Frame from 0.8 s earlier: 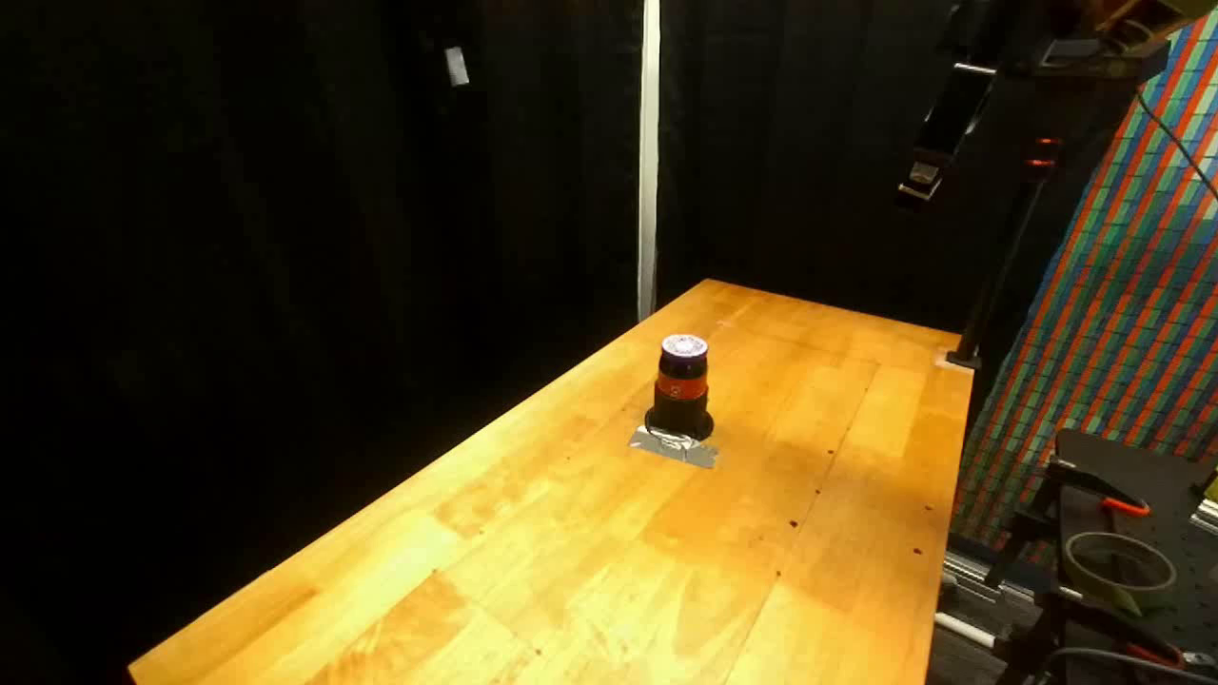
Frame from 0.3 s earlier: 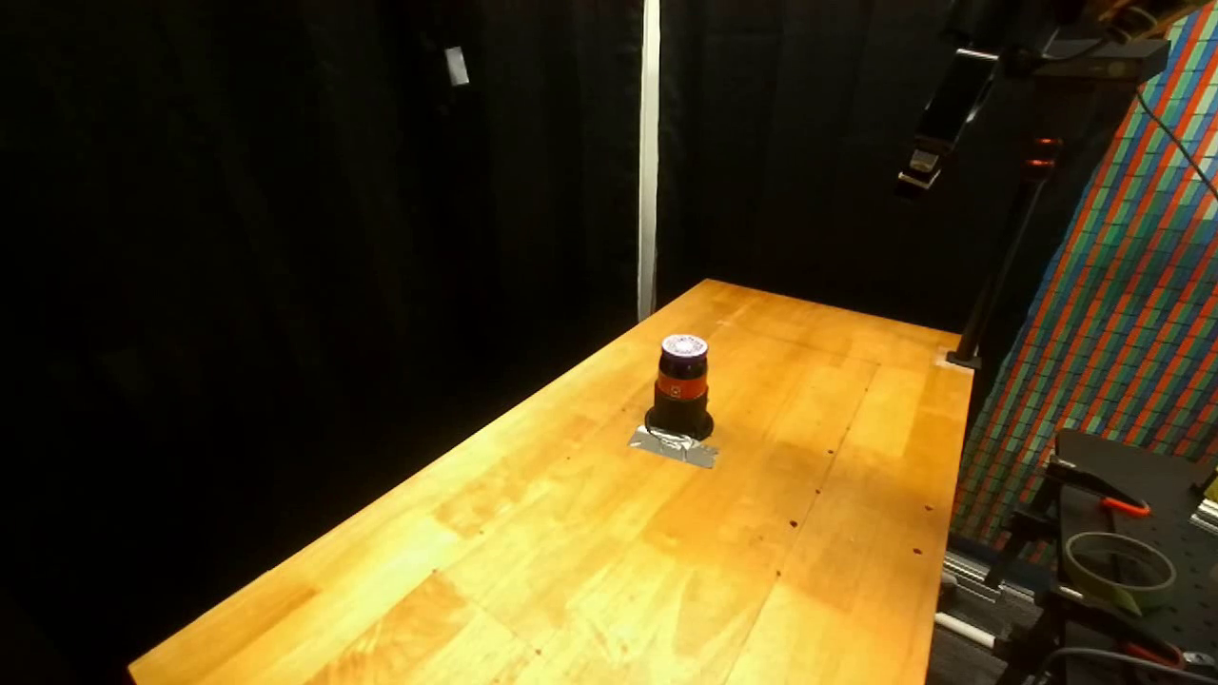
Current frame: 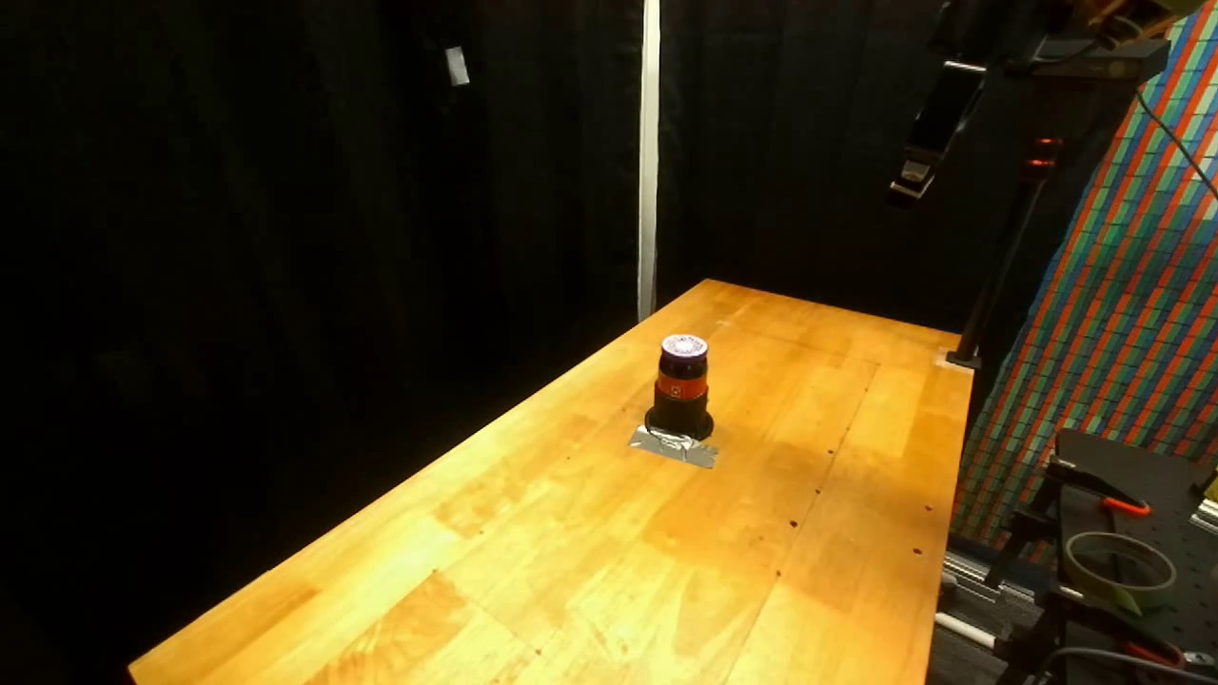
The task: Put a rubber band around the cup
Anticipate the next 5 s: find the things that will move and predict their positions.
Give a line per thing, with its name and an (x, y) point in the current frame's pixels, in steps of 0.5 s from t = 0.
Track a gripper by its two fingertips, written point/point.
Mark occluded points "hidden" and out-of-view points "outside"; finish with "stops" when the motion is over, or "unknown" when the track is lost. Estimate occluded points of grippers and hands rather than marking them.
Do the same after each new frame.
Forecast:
thin tan rubber band: (906, 188) (783, 246) (720, 292) (681, 320) (671, 335) (673, 344) (677, 352) (685, 357) (695, 361) stops
gripper: (904, 194)/(893, 207) (797, 238)/(766, 263) (728, 293)/(693, 316) (698, 316)/(662, 337) (686, 329)/(649, 349) (689, 344)/(651, 363) (694, 355)/(655, 372) (710, 356)/(672, 371) (722, 367)/(684, 380) (729, 374)/(699, 386) (735, 390)/(726, 394)

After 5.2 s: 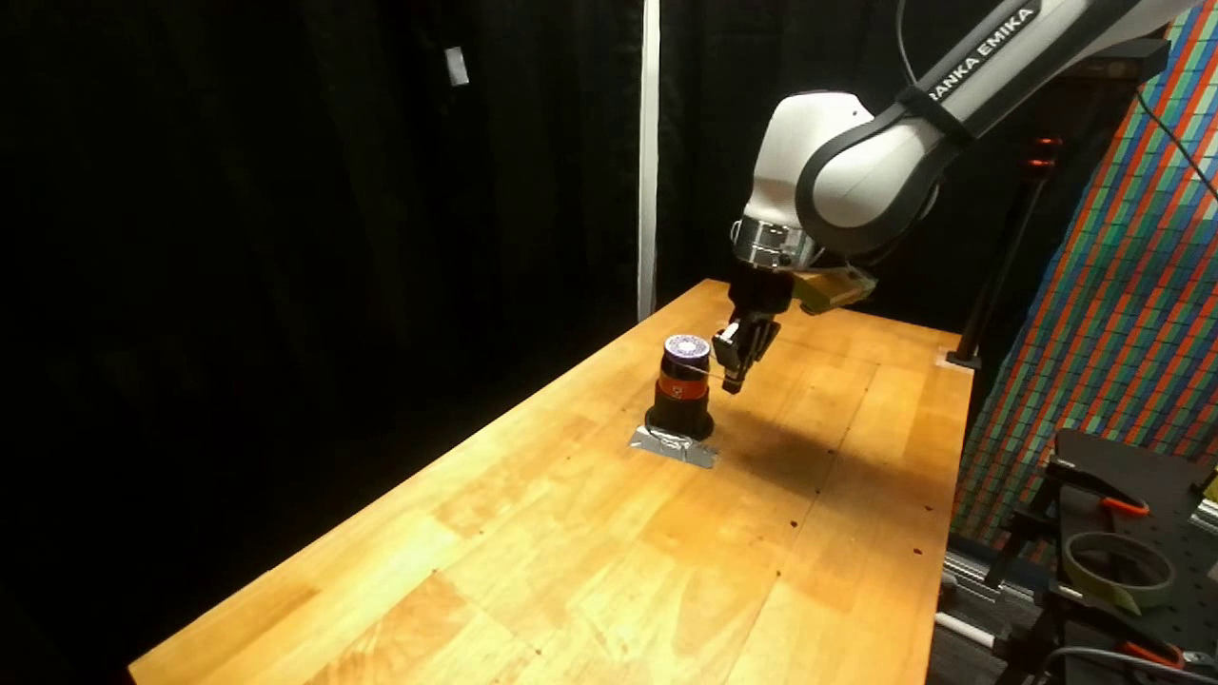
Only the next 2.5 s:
gripper: (732, 390)/(729, 391) (730, 387)/(726, 389) (732, 367)/(728, 369) (727, 365)/(724, 367) stops

